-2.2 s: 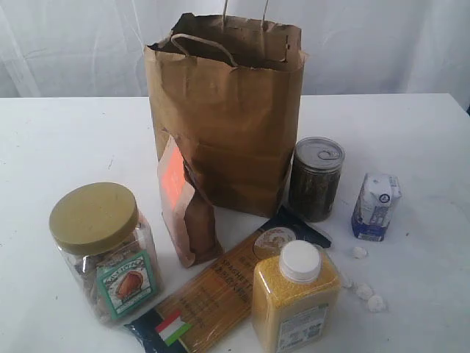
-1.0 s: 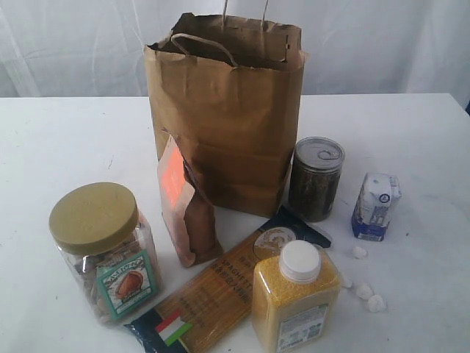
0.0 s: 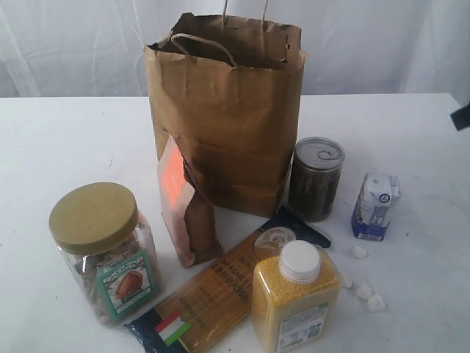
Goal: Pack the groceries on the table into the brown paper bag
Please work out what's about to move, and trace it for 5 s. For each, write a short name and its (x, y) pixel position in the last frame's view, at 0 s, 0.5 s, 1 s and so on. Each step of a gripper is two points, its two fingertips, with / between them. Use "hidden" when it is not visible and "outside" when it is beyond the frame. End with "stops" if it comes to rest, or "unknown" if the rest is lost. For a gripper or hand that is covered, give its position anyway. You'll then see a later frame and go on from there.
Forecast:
yellow grain bottle with white cap: (295, 299) (295, 299) (295, 299) (295, 299) (290, 294) (289, 291) (272, 255) (258, 188) (254, 118) (249, 48) (253, 40)
robot's right gripper: outside (357, 125)/(357, 125) (281, 227)/(275, 197) (277, 297)/(265, 218) (287, 291)/(278, 220) (271, 314)/(267, 253) (277, 305)/(282, 262) (171, 146)/(199, 119) outside outside outside

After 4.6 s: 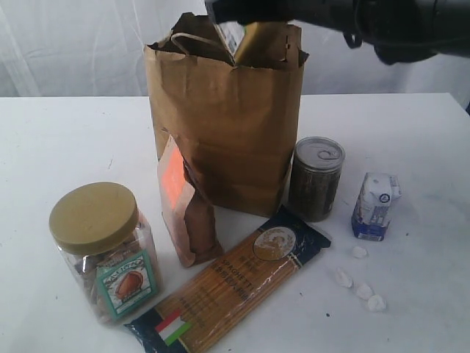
yellow grain bottle with white cap: (248, 34) (254, 42) (260, 50) hidden hidden hidden hidden hidden hidden hidden hidden
robot's right gripper: outside outside (249, 7)/outside (238, 17)/(279, 7) (239, 2)/outside outside (466, 47)/(466, 47) (292, 141)/(293, 141) (327, 158)/(327, 158) (332, 167)/(368, 135) (325, 167)/(372, 134)

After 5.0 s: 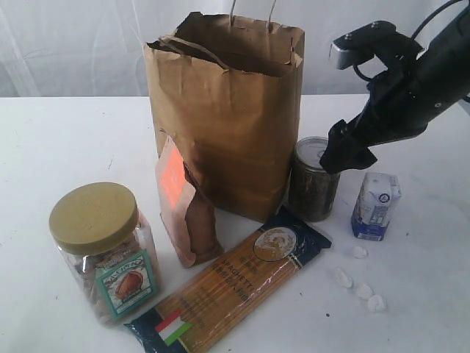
dark can with silver pull-tab lid: (316, 179) (316, 179) (316, 179) (318, 178) (321, 177) (329, 159) (338, 138) (307, 56) hidden (197, 1) (210, 24)
robot's right gripper: (325, 167)/(372, 134) (319, 159)/(377, 141) (295, 154)/(339, 132) (295, 169)/(336, 143) (302, 169)/(331, 150) (301, 172)/(335, 159) (315, 135)/(354, 122) outside/(350, 2) outside outside outside

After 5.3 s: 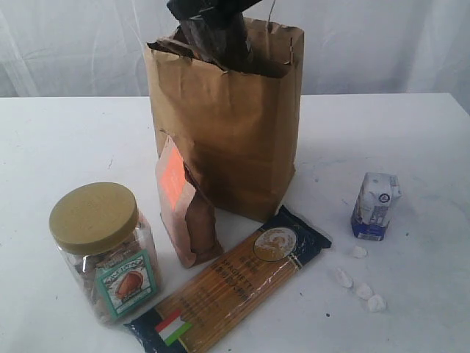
dark can with silver pull-tab lid: (217, 37) (218, 46) (217, 58) hidden hidden hidden hidden hidden hidden hidden hidden
robot's right gripper: (173, 5)/outside (184, 47)/(215, 15) (188, 41)/(228, 31) (194, 41)/(235, 42) (190, 40)/(231, 45) (174, 40)/(224, 49) (152, 52)/(200, 60) (170, 0)/outside (336, 41)/(368, 28) outside (467, 77)/(467, 77)

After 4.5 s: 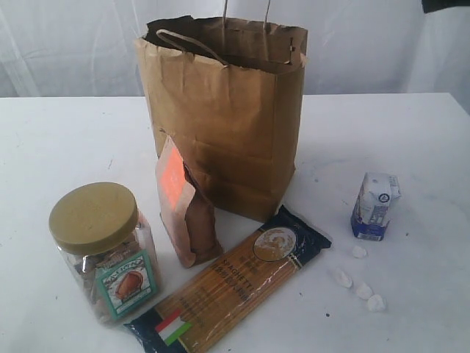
clear nut jar with gold lid: (107, 254) (107, 254) (107, 254) (107, 254) (107, 254) (107, 254) (107, 255) (112, 263) stops
robot's left gripper: outside outside outside outside outside (61, 188)/(64, 187) (84, 202)/(85, 201) (64, 261)/(65, 261) (40, 213)/(41, 215) (29, 295)/(33, 303) (5, 277)/(49, 351)
robot's right gripper: outside outside outside (447, 216)/(447, 216) (265, 268)/(265, 268) (177, 282)/(177, 282) (127, 279)/(127, 279) (154, 245)/(154, 245) (182, 180)/(182, 180) (317, 201)/(317, 201) (306, 214)/(306, 214)

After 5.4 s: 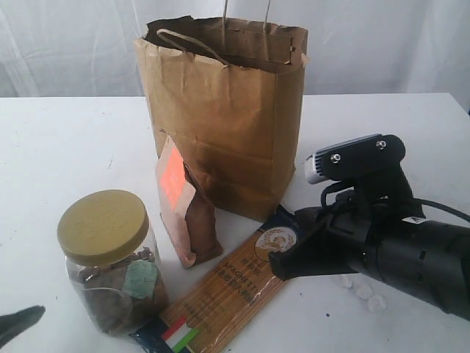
clear nut jar with gold lid: (112, 263) (112, 263) (112, 263) (120, 229) (120, 225) (120, 224) (120, 224) (120, 224) (126, 221) (131, 216) (137, 214)
brown pouch with orange label: (187, 206) (187, 206) (187, 206) (187, 206) (187, 206) (187, 206) (187, 206) (187, 206) (188, 205) (192, 204) (196, 202)
robot's left gripper: outside/(40, 308) (41, 236)/(80, 296) (43, 258)/(83, 308) (49, 261)/(93, 233) outside outside outside outside (70, 193)/(92, 231) (84, 209)/(99, 244) (108, 215)/(119, 246)
robot's right gripper: (301, 219)/(302, 219) (300, 220)/(300, 220) (288, 232)/(288, 232) (289, 231)/(289, 231) (297, 222)/(297, 222) (313, 207)/(313, 207) (313, 207)/(313, 207) (313, 207)/(313, 207) (307, 213)/(307, 213) (299, 220)/(299, 220) (299, 220)/(299, 220)

